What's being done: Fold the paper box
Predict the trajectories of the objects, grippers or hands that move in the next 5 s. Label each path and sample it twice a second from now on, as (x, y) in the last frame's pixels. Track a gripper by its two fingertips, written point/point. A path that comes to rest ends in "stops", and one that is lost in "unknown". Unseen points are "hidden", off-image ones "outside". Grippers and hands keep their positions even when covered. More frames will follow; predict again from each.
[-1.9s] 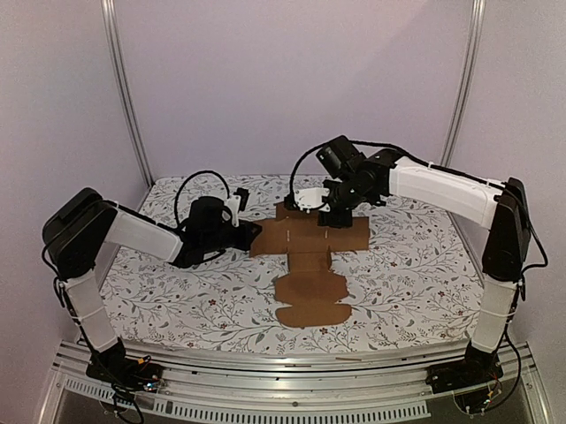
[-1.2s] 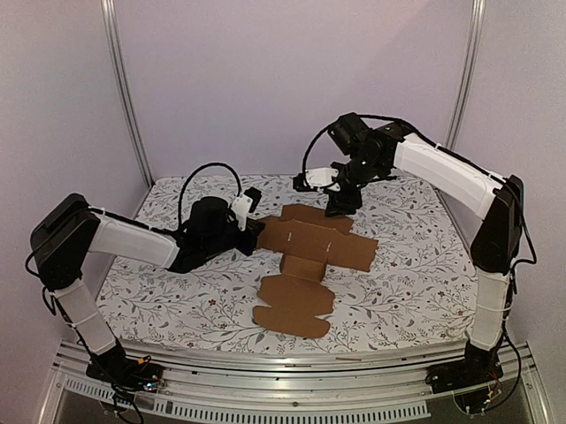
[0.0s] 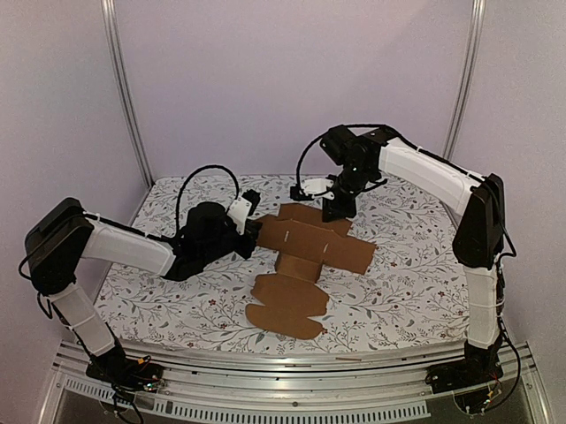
brown cardboard box blank: (304, 266) (312, 264) (317, 269) (310, 264) (310, 263) (307, 263) (309, 261) (312, 258) (315, 263) (317, 266) (317, 269)
robot's left gripper: (260, 225)/(261, 225) (251, 225)/(260, 230) (229, 236)/(241, 237) (248, 241)/(259, 242) (255, 238)/(265, 240) (249, 239)/(261, 240) (245, 225)/(257, 226) (263, 222)/(276, 223) (265, 238)/(278, 241) (271, 241)/(283, 245) (279, 245)/(290, 250)
robot's right gripper: (326, 220)/(326, 215) (328, 212)/(328, 212) (323, 227)/(323, 227) (318, 211)/(318, 211) (313, 217)/(313, 217) (314, 223)/(314, 223) (314, 217)/(314, 217) (315, 213)/(315, 213) (319, 223)/(319, 223) stops

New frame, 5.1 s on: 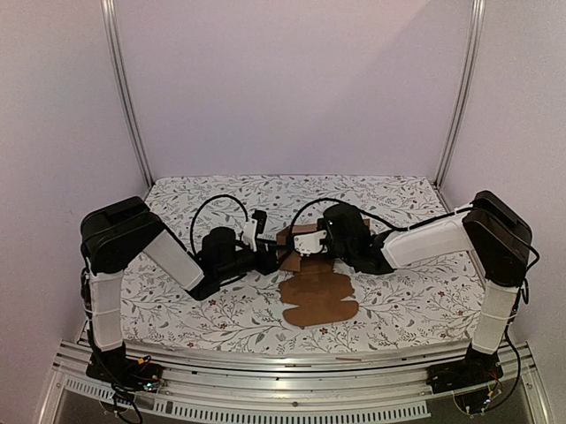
robot's left gripper: (280, 244)/(292, 249) (286, 242)/(296, 246) (292, 244)/(303, 250) (294, 245)/(305, 253) (292, 248)/(303, 256) (288, 254)/(298, 262) (284, 254)/(293, 261) (283, 251)/(292, 258) (284, 252)/(296, 260) (282, 245)/(297, 254) (281, 244)/(295, 255)

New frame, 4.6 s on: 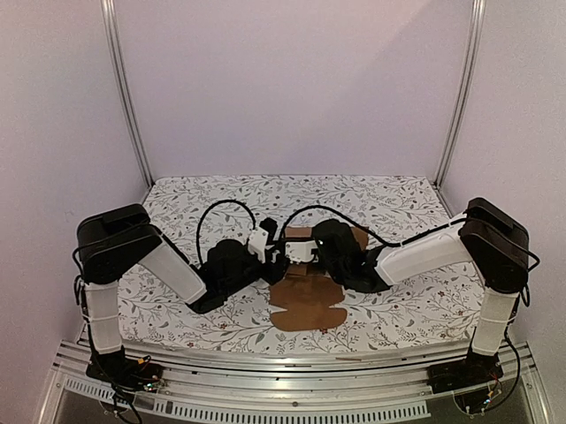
robot's left gripper: (280, 243)/(295, 253) (279, 243)/(294, 253) (281, 239)/(297, 249) (287, 236)/(303, 247) (279, 248)/(294, 260) (275, 245)/(291, 256) (271, 240)/(289, 250) (260, 265)/(276, 276) (272, 250)/(286, 261) (283, 246)/(291, 251) (279, 245)/(285, 249)
robot's right gripper: (316, 232)/(316, 232) (317, 227)/(317, 227) (317, 227)/(317, 227) (321, 233)/(321, 233) (317, 234)/(317, 234) (310, 226)/(310, 226) (309, 228)/(309, 228) (298, 242)/(298, 242) (307, 239)/(307, 239) (312, 243)/(312, 241) (310, 256)/(311, 239)

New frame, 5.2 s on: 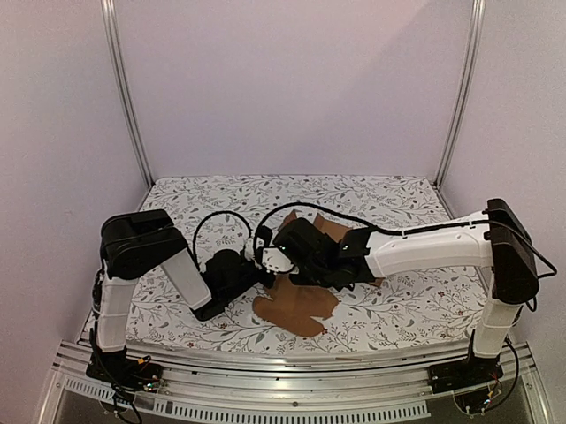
brown cardboard box blank: (317, 274) (317, 274) (317, 274) (317, 274) (315, 274) (316, 270) (315, 259) (313, 257) (306, 273) (307, 279) (317, 282)
robot's left gripper: (278, 248)/(284, 252) (267, 226)/(282, 231) (277, 210)/(294, 213) (283, 231)/(283, 232) (286, 225)/(287, 225) (286, 223)/(286, 224) (277, 223)/(286, 228) (223, 241)/(239, 245) (217, 255)/(234, 256) (243, 261)/(258, 267) (260, 262)/(275, 272)
robot's right gripper: (298, 263)/(301, 243) (326, 244)/(334, 222) (352, 234)/(368, 212) (361, 236)/(374, 219) (358, 234)/(368, 221) (355, 236)/(359, 232) (359, 227)/(359, 227) (318, 204)/(318, 204) (310, 229)/(310, 229) (304, 238)/(304, 238) (307, 240)/(307, 240)

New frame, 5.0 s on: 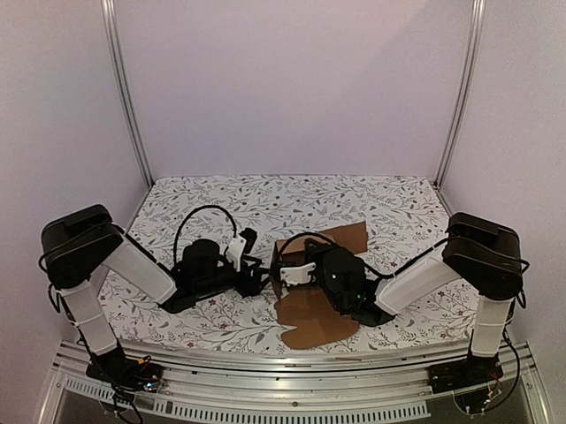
brown cardboard box blank: (317, 283) (311, 284) (307, 287) (305, 291) (306, 295) (308, 293) (311, 291) (315, 289) (322, 285) stops
robot's left gripper: (262, 263)/(277, 274) (244, 264)/(261, 277) (244, 260)/(261, 272) (256, 262)/(273, 274) (269, 268)/(285, 282) (269, 266)/(288, 281) (277, 267)/(293, 282) (285, 269)/(292, 276) (292, 262)/(299, 268) (274, 253)/(289, 262) (282, 211)/(303, 215)
robot's right gripper: (307, 241)/(307, 241) (309, 247)/(309, 247) (301, 237)/(301, 237) (304, 246)/(304, 246) (306, 254)/(306, 254) (311, 257)/(311, 257) (313, 256)/(313, 256) (319, 258)/(319, 255) (326, 260)/(326, 256) (331, 239)/(332, 232) (362, 230)/(371, 216)

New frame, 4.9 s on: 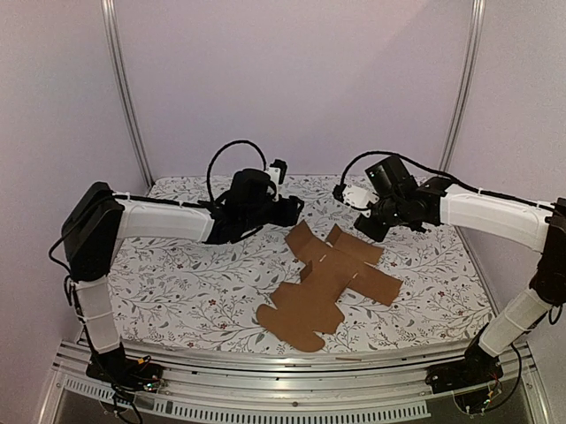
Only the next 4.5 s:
brown cardboard box blank: (322, 284) (319, 285) (312, 285) (309, 281) (307, 277) (313, 268) (308, 258) (302, 281) (310, 286) (321, 290)
robot's left gripper: (281, 201)/(302, 205) (288, 242)/(295, 243) (283, 235)/(283, 236) (281, 233)/(281, 233) (279, 228)/(279, 228) (267, 225)/(279, 232) (214, 252)/(229, 254) (217, 266)/(232, 268) (249, 267)/(262, 274) (271, 263)/(284, 275)
robot's right gripper: (358, 226)/(367, 212) (376, 236)/(386, 224) (372, 228)/(382, 217) (361, 239)/(368, 233) (354, 235)/(356, 233) (356, 232)/(356, 232) (324, 202)/(324, 202) (311, 243)/(311, 243) (315, 246)/(315, 246) (321, 251)/(321, 251)

